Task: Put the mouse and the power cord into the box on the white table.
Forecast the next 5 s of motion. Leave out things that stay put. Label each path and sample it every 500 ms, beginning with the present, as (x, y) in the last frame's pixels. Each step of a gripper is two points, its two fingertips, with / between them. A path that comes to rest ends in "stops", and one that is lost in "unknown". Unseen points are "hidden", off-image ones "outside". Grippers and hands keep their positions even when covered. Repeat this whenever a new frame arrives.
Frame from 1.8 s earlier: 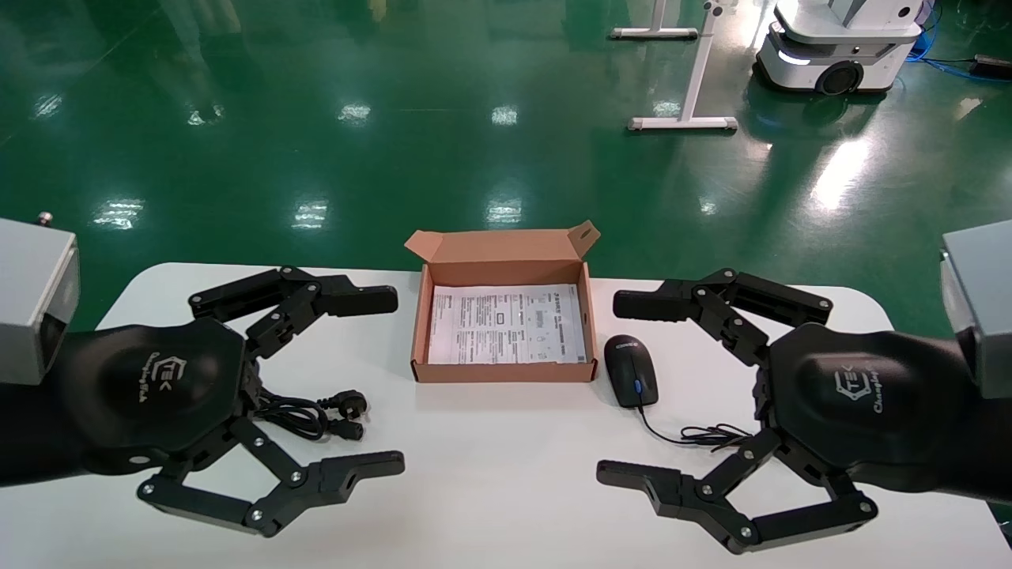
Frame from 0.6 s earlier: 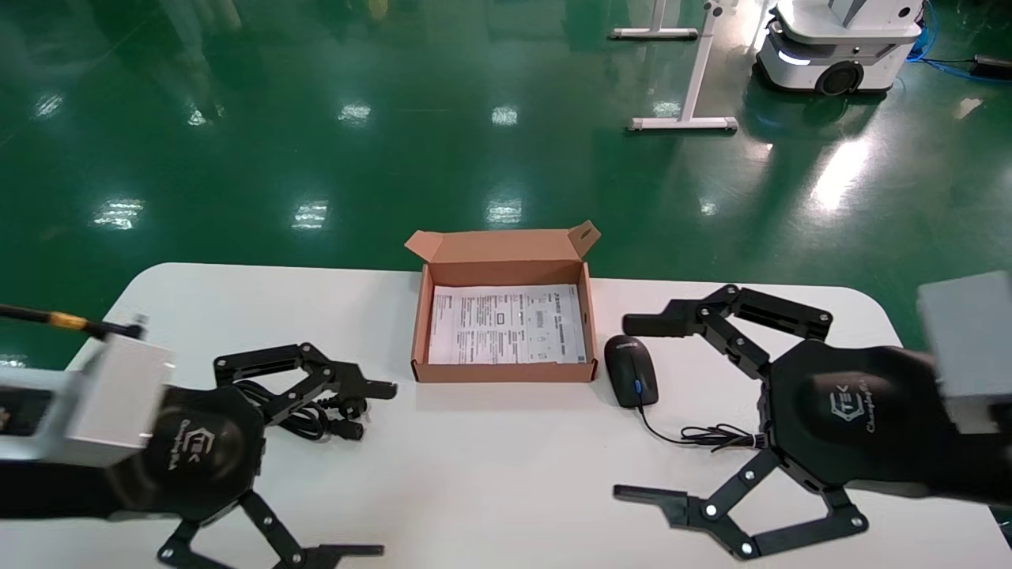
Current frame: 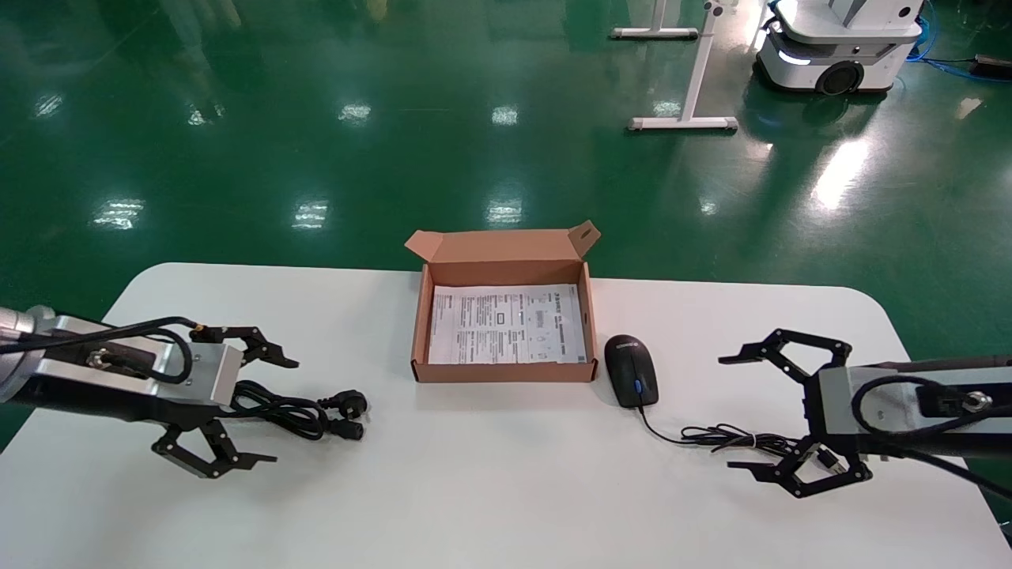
black wired mouse: (631, 373) (631, 373) (631, 373) (630, 373) (629, 373) (635, 343) (619, 292) (501, 236) (466, 338) stops
black power cord: (300, 413) (300, 413) (300, 413) (301, 413) (307, 407) (300, 317) (295, 178) (332, 54) (310, 103) (311, 126) (316, 144)
robot's left gripper: (276, 442)/(295, 368) (263, 432)/(285, 368) (262, 433)/(284, 372) (266, 429)/(286, 376) (275, 419)/(287, 388) (279, 361)/(282, 351) (281, 173)/(281, 165) (299, 91)/(298, 83) (284, 116)/(283, 108) (283, 137)/(282, 129) (299, 171)/(298, 164)
robot's right gripper: (735, 448)/(729, 368) (757, 451)/(743, 381) (760, 451)/(748, 384) (755, 446)/(744, 389) (747, 433)/(741, 402) (739, 372)/(738, 363) (684, 205)/(685, 199) (580, 187)/(580, 181) (533, 260)/(532, 255) (535, 279)/(534, 274) (541, 278)/(538, 265)

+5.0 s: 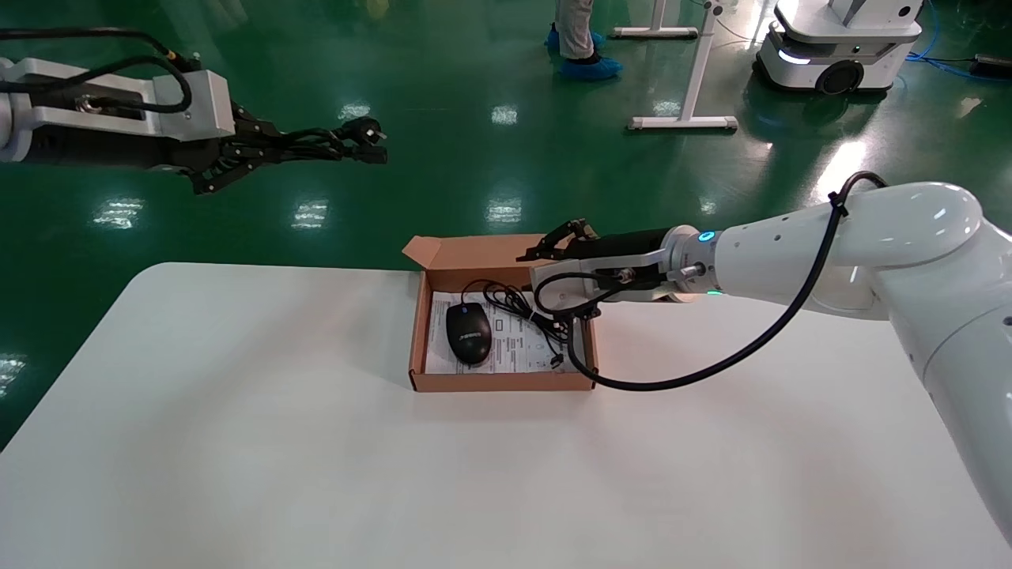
black power cord: (316, 144) (441, 269) (503, 266) (506, 289) (508, 308) stops
robot's left gripper: (299, 171)/(298, 164) (400, 253)/(402, 247) (470, 267)/(471, 261) (493, 292)/(495, 287) (498, 298)/(501, 287) (503, 304)/(502, 268) (484, 312)/(471, 246) (441, 342)/(424, 252) (383, 439)/(382, 312) (375, 458)/(377, 324) (377, 450)/(377, 319)
robot's right gripper: (541, 278)/(538, 265) (666, 258)/(664, 223) (748, 254)/(752, 197) (783, 252)/(794, 189) (782, 246)/(796, 183) (727, 236)/(754, 173) (682, 238)/(716, 171) (647, 284)/(678, 203) (630, 435)/(640, 310) (632, 475)/(635, 337) (631, 457)/(638, 325)

